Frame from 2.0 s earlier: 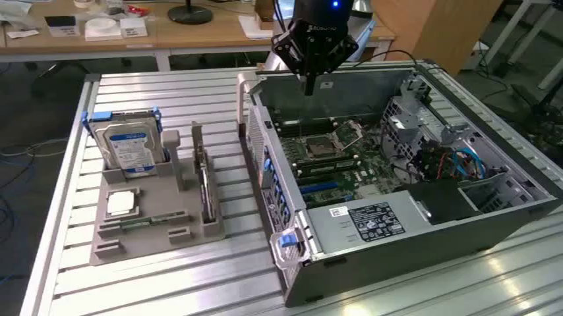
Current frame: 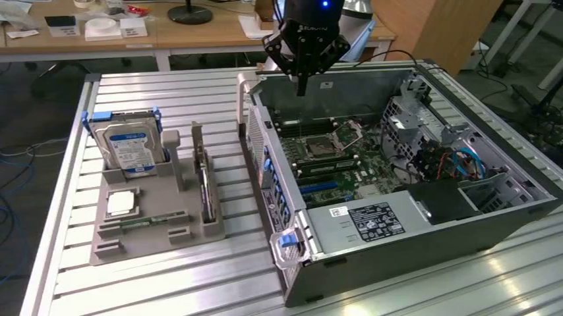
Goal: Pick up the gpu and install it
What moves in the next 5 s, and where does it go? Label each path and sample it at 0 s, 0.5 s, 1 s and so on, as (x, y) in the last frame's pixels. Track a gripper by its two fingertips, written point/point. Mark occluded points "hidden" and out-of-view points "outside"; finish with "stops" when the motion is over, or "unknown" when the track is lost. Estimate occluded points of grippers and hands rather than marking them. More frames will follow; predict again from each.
gripper: (298, 94)/(297, 94) (294, 94)/(294, 94) (292, 94)/(291, 94) (289, 94)/(289, 94) (287, 95)/(287, 95) (285, 95)/(284, 95) (282, 95)/(282, 95) (279, 96)/(279, 96) (276, 96)/(276, 96) (273, 96)/(273, 96) (271, 97)/(271, 97)

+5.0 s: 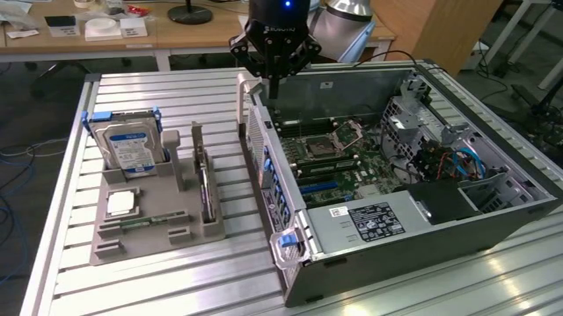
gripper: (271, 97)/(271, 97) (269, 97)/(268, 97) (266, 97)/(266, 97) (264, 97)/(264, 97) (262, 98)/(262, 98) (261, 98)/(260, 98) (258, 98)/(257, 98) (256, 98)/(255, 99) (254, 99)/(253, 99) stops

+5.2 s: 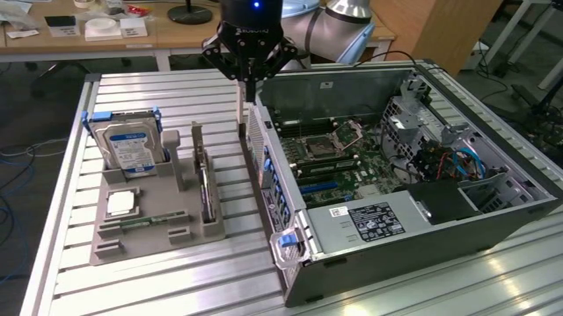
gripper: (249, 99)/(249, 99) (247, 100)/(247, 100) (245, 100)/(245, 100) (243, 101)/(243, 101) (241, 101)/(241, 101) (239, 101)/(238, 101) (237, 102)/(236, 102) (234, 102)/(234, 102) (231, 103)/(231, 103) (228, 103)/(228, 103) (224, 104)/(224, 104)

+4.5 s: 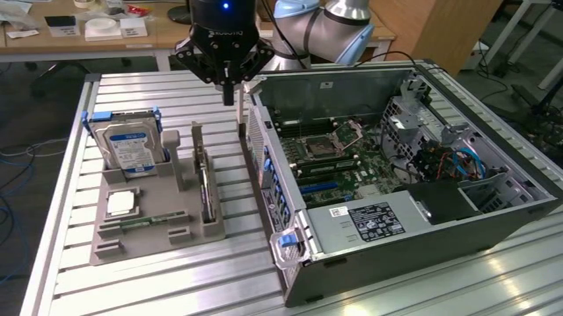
gripper: (228, 103)/(228, 103) (224, 104)/(224, 104) (221, 105)/(220, 105) (218, 107)/(217, 107) (215, 109)/(215, 109) (212, 111)/(212, 111) (209, 113)/(208, 113) (206, 116)/(205, 116) (203, 118)/(202, 118) (200, 121)/(199, 121) (196, 124)/(196, 124)

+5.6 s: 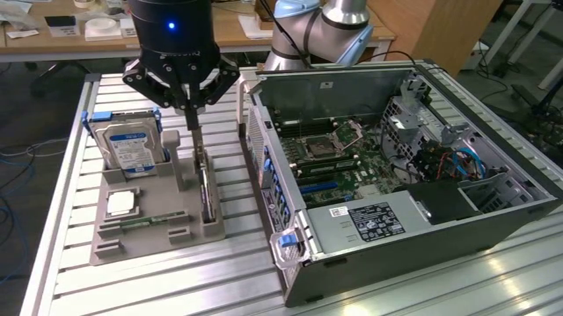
gripper: (194, 127)/(193, 127) (194, 127)/(193, 127) (194, 127)/(193, 127) (194, 127)/(193, 127) (200, 127)/(186, 128) (209, 125)/(177, 127) (212, 123)/(175, 125) (213, 120)/(176, 122) (213, 120)/(177, 123) (213, 122)/(178, 124) (214, 125)/(178, 128)

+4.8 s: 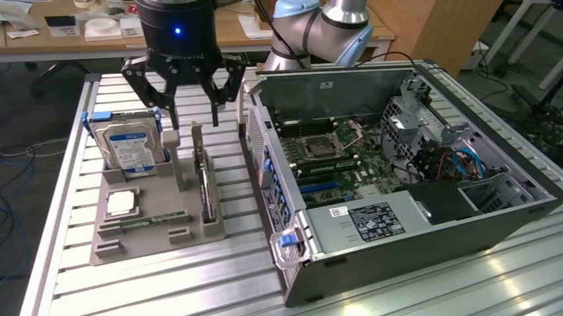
gripper: (214, 125)/(178, 127) (214, 125)/(179, 128) (213, 128)/(178, 131) (213, 131)/(178, 136) stops

